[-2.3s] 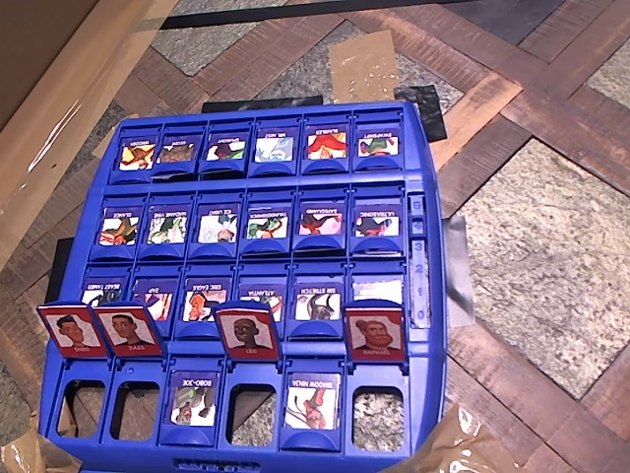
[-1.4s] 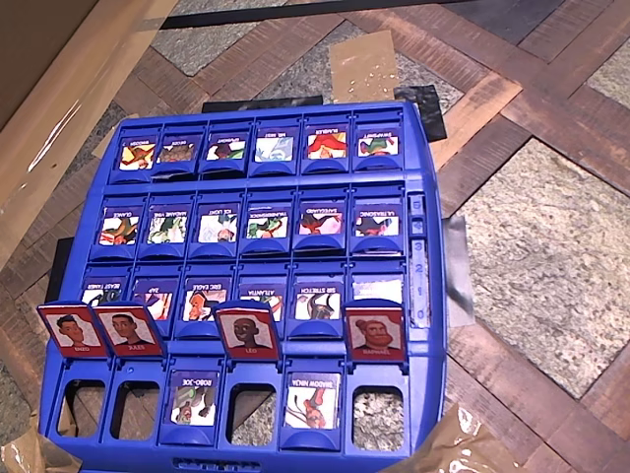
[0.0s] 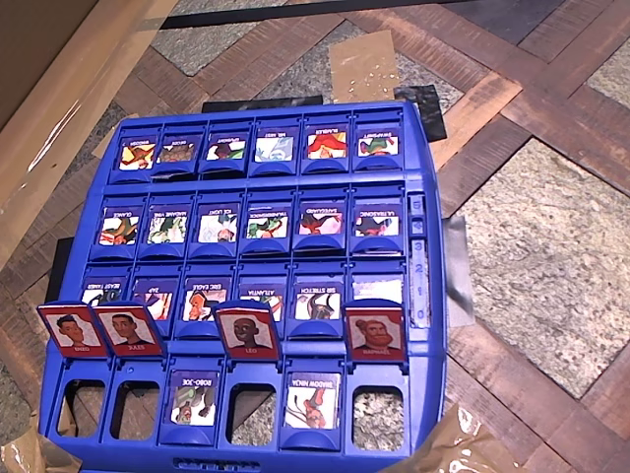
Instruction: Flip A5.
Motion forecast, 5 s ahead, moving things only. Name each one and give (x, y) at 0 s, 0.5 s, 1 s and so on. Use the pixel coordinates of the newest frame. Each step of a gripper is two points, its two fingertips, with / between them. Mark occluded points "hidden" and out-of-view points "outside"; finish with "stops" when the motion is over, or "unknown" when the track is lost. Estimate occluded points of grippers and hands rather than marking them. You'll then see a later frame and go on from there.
blue flap with Raphael character card: (375, 334) (375, 334) (375, 334) (375, 334) (375, 334) (375, 334) (375, 334) (378, 346) (379, 408) stops
red robot gripper: outside outside outside outside (328, 160)/(312, 158) (362, 216)/(348, 214) (375, 272)/(362, 270) (384, 312)/(370, 310) (386, 314)/(372, 312) (352, 233)/(339, 231) (246, 236)/(231, 233)

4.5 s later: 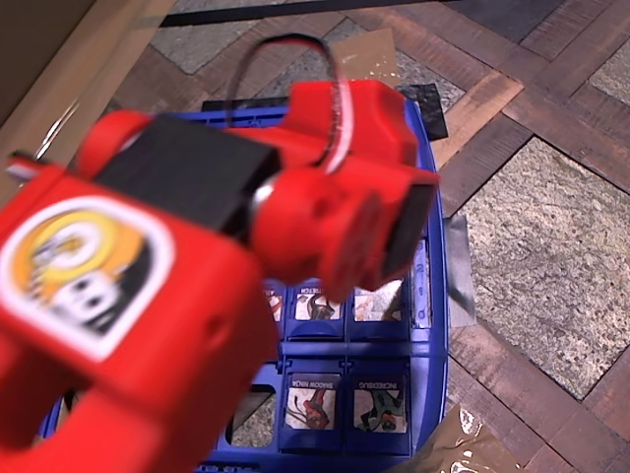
red robot gripper: (352, 233)/(339, 231) (246, 236)/(231, 233) (114, 305)/(98, 302) outside outside outside outside outside outside outside outside

